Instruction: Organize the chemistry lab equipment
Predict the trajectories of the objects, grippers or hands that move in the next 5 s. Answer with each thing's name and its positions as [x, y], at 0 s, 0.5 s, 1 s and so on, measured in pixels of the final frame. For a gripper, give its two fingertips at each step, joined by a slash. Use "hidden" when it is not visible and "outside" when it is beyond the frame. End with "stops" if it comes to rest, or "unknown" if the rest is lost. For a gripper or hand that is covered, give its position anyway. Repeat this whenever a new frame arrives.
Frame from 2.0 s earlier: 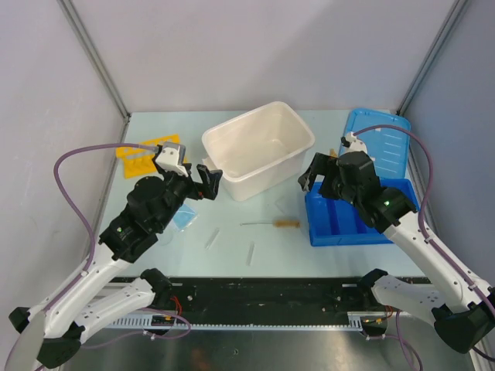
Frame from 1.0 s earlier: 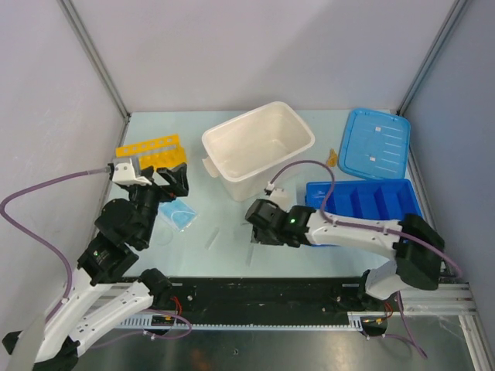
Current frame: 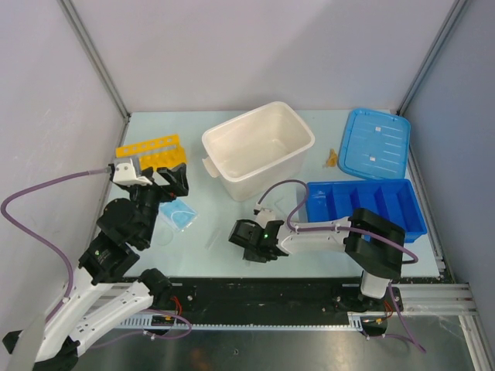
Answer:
clear glass test tube: [251, 254] hidden hidden [255, 227] [249, 230] [249, 230] [248, 230] [223, 184] hidden hidden hidden
robot's left gripper: [154, 166]/[184, 162] [164, 168]/[193, 166] [204, 183]/[227, 187] [234, 204]/[250, 209] [243, 213]/[252, 216] [244, 217]/[252, 220] [247, 221]/[249, 221] [224, 179]/[225, 179] [157, 122]/[159, 122] [166, 128]/[167, 127] [166, 128]/[167, 127]
robot's right gripper: [248, 256]/[253, 257] [257, 253]/[259, 253] [254, 240]/[256, 239] [256, 232]/[258, 231] [249, 235]/[251, 234] [250, 235]/[252, 233] [248, 236]/[252, 234] [242, 243]/[265, 227] [264, 240]/[286, 223] [272, 242]/[293, 226] [269, 244]/[291, 227]

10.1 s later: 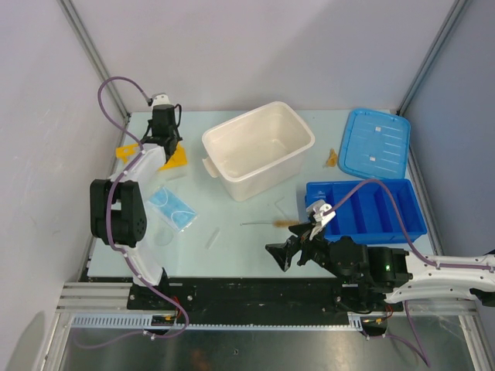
clear glass test tube: [213, 238] [213, 238] [213, 238] [213, 238] [213, 238] [213, 238] [213, 238] [213, 238] [213, 238] [230, 224] [239, 222]
robot's left gripper: [167, 135]/[169, 135] [167, 136]/[169, 136] [167, 137]/[169, 136] [169, 141]/[171, 141] [165, 148]/[176, 145] [172, 158]/[184, 156] [215, 221]/[224, 222] [210, 232]/[218, 233] [215, 237]/[217, 238] [230, 222]/[232, 222] [240, 221]/[242, 221]
robot's right gripper: [267, 245]/[289, 227] [267, 245]/[288, 228] [267, 245]/[288, 228] [267, 245]/[288, 228] [269, 243]/[291, 227] [272, 238]/[295, 228] [273, 240]/[296, 233] [278, 239]/[301, 232] [278, 239]/[301, 232] [262, 240]/[283, 232] [241, 236]/[253, 230]

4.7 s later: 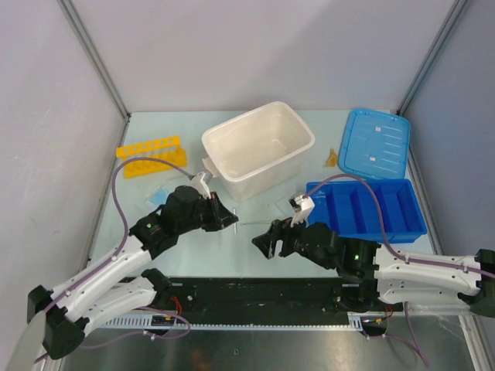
clear glass test tube: [235, 221] [241, 223] [242, 224] [243, 226] [245, 230] [246, 230] [241, 218] hidden hidden hidden hidden
robot's left gripper: [235, 218]/[237, 218] [242, 221]/[243, 221] [243, 223]/[244, 223] [245, 224]/[250, 224] [246, 221]/[251, 222] [243, 224]/[248, 225] [244, 224]/[246, 224] [193, 151]/[195, 150] [142, 128]/[144, 127] [155, 133]/[156, 133] [153, 134]/[155, 133]
robot's right gripper: [254, 239]/[271, 232] [238, 236]/[248, 230] [239, 234]/[243, 231] [242, 236]/[244, 235] [244, 243]/[246, 241] [247, 244]/[249, 242] [244, 244]/[256, 235] [258, 239]/[277, 225] [273, 235]/[292, 222] [275, 231]/[295, 219] [274, 227]/[294, 216]

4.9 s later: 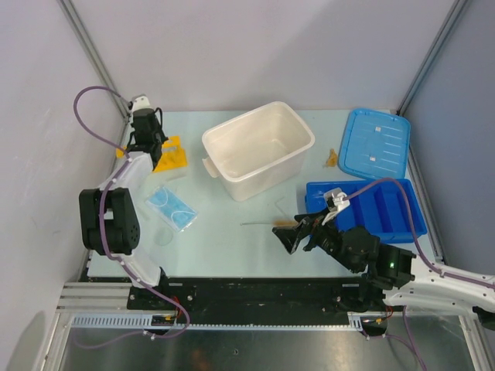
robot's left gripper: [153, 134]/[155, 133] [154, 135]/[156, 135] [155, 138]/[157, 138] [154, 143]/[160, 141] [144, 145]/[159, 139] [126, 172]/[140, 159] [150, 226]/[164, 211] [150, 244]/[166, 227] [154, 247]/[169, 232] stops
robot's right gripper: [274, 228]/[295, 216] [273, 227]/[293, 216] [275, 227]/[295, 216] [275, 227]/[296, 216] [278, 226]/[297, 215] [283, 230]/[303, 220] [287, 231]/[307, 221] stops

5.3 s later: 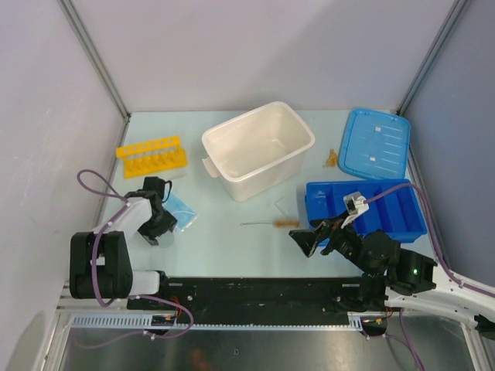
clear round glass dish: [164, 238] [164, 239] [164, 240] [163, 240] [163, 240] [163, 240] [163, 240] [163, 240] [165, 240] [178, 239] [224, 238]
robot's left gripper: [157, 243]/[170, 231] [164, 243]/[175, 233] [158, 247]/[176, 231] [154, 248]/[171, 233] [159, 246]/[172, 233] [160, 248]/[174, 233] [152, 248]/[166, 231] [154, 248]/[168, 232] [156, 246]/[167, 233] [170, 243]/[182, 232] [221, 236]/[236, 229]

